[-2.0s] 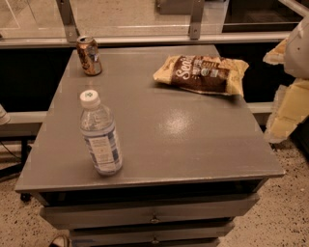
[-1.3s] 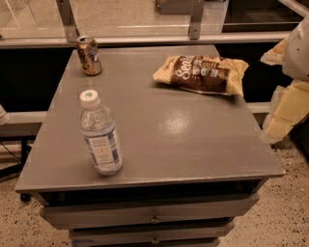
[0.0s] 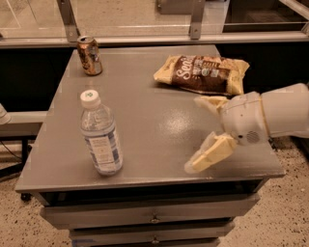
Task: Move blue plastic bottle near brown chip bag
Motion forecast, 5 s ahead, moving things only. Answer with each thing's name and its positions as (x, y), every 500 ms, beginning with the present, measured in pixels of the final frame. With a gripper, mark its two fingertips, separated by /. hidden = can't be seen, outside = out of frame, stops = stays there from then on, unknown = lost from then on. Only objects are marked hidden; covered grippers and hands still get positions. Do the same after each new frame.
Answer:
clear plastic bottle with blue label: (101, 135) (101, 135) (101, 135) (101, 135) (101, 135) (99, 136) (106, 131) (142, 114) (166, 101) (190, 87) (212, 79)
robot gripper with yellow fingers: (187, 169)/(196, 100) (152, 174)/(159, 106) (126, 174)/(136, 109) (103, 172)/(118, 110) (81, 170)/(100, 111) (83, 149)/(92, 122) (91, 140)/(99, 118) (128, 122)/(135, 101) (153, 110)/(161, 89) (178, 98)/(186, 78) (199, 89)/(208, 71)

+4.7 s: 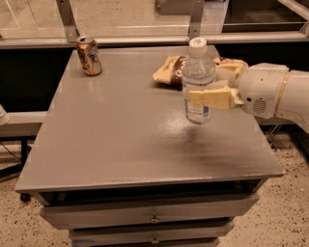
clear plastic bottle with blue label: (198, 83) (219, 78) (239, 72) (252, 69) (245, 71) (234, 70) (229, 68) (232, 66) (239, 65) (241, 66) (241, 69)
brown chip bag: (202, 75) (202, 75) (202, 75) (202, 74) (199, 72) stops
robot gripper with yellow fingers: (186, 94)/(195, 74) (206, 87)/(215, 69) (225, 80)/(235, 64) (238, 76)/(248, 61) (231, 76)/(243, 63) (220, 73)/(232, 61) (216, 71)/(227, 60) (218, 70)/(229, 58) (225, 69)/(238, 57) (228, 70)/(240, 58) (228, 73)/(241, 61)

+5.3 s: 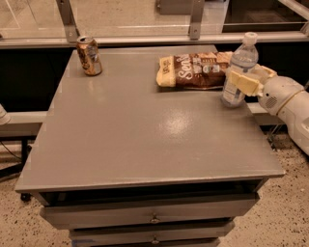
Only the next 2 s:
robot gripper with yellow fingers: (228, 74)/(240, 62) (229, 74)/(242, 62) (230, 77)/(245, 63) (225, 84)/(261, 62) (231, 90)/(272, 66)

